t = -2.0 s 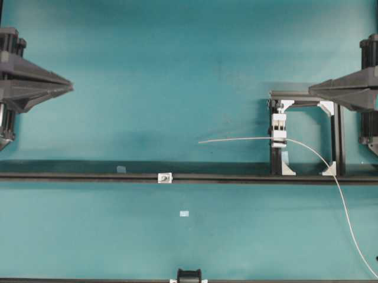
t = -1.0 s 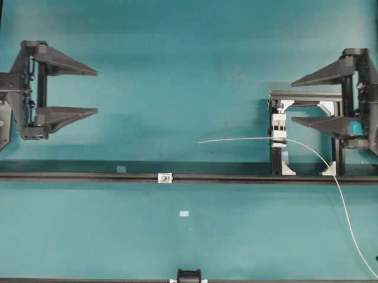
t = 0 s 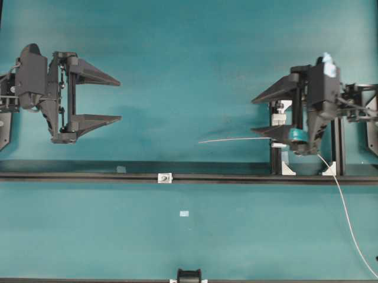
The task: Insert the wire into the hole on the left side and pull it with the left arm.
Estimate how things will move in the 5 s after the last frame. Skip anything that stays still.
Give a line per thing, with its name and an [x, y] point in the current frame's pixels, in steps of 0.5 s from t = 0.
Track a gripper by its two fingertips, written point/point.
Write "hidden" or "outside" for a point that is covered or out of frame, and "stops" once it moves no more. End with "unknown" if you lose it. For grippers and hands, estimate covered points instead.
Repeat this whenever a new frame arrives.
thin white wire: [322, 159] [322, 159] [322, 159] [322, 159] [322, 159] [322, 159] [322, 158] [321, 158] [315, 161] [307, 164] [306, 176]
robot's left gripper: [121, 84]/[122, 123] [120, 84]/[121, 123] [120, 85]/[121, 123] [119, 85]/[120, 123] [118, 85]/[119, 123] [118, 85]/[119, 123] [118, 85]/[119, 123] [118, 86]/[119, 123] [121, 85]/[122, 122] [124, 86]/[125, 123] [129, 104]/[128, 140]
robot's right gripper: [258, 133]/[260, 100] [242, 144]/[246, 113] [235, 147]/[238, 117] [226, 145]/[231, 116] [225, 142]/[229, 119] [224, 138]/[227, 121] [226, 130]/[227, 129] [228, 126]/[228, 125] [239, 120]/[240, 119] [242, 123]/[242, 121] [246, 145]/[246, 143]

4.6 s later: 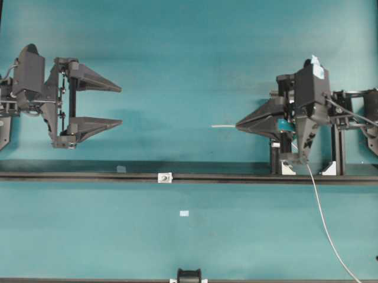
thin white wire: [308, 167] [305, 178] [304, 188] [301, 190] [296, 194] [286, 196] [286, 196] [281, 200] [276, 203] [271, 206] [268, 207]
robot's left gripper: [122, 89]/[123, 126] [133, 109]/[131, 145] [136, 133]/[130, 168] [136, 142]/[129, 176] [146, 148]/[139, 182] [147, 153]/[139, 188] [148, 156]/[140, 190] stops
robot's right gripper: [244, 127]/[244, 125] [245, 150]/[245, 149] [238, 178]/[238, 176] [232, 178]/[233, 176] [226, 182]/[226, 180] [220, 180]/[220, 178] [219, 179]/[220, 178] [217, 181]/[217, 179] [210, 181]/[210, 179] [206, 179]/[206, 178] [201, 180]/[201, 179]

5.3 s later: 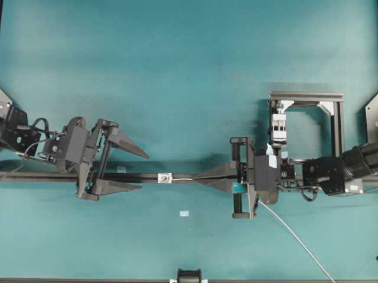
thin white wire: [266, 207] [264, 207] [261, 208] [257, 209] [253, 209] [251, 209] [251, 209] [251, 209] [251, 209] [251, 208] [247, 209]
robot's left gripper: [148, 157]/[139, 191] [148, 157]/[139, 191] [148, 157]/[139, 191] [148, 157]/[139, 191] [148, 157]/[139, 191] [149, 158]/[141, 192] [152, 160]/[145, 194] [154, 167]/[150, 189] [153, 179]/[153, 179] stops
robot's right gripper: [199, 181]/[199, 179] [195, 180]/[195, 179] [193, 180]/[193, 178] [188, 181]/[188, 179] [183, 181]/[183, 179] [180, 181]/[180, 179] [180, 181]/[180, 179] [180, 181]/[180, 179] [180, 181]/[180, 179] [180, 181]/[180, 179] [181, 201]/[182, 168]

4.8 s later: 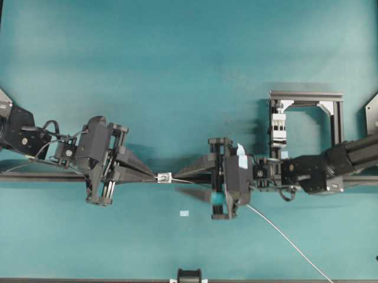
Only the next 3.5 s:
thin white wire: [251, 208] [240, 212] [237, 210] [238, 208] stops
robot's left gripper: [153, 179]/[153, 179] [134, 176]/[134, 176] [105, 179]/[105, 179] [93, 176]/[93, 176] [95, 171]/[91, 182] [101, 151]/[90, 190] [103, 143]/[94, 182] [105, 137]/[95, 177]
robot's right gripper: [180, 190]/[181, 172] [182, 199]/[183, 166] [182, 199]/[183, 166] [183, 199]/[183, 167] [183, 199]/[183, 167] [183, 199]/[183, 167] [188, 195]/[188, 161] [186, 184]/[187, 150]

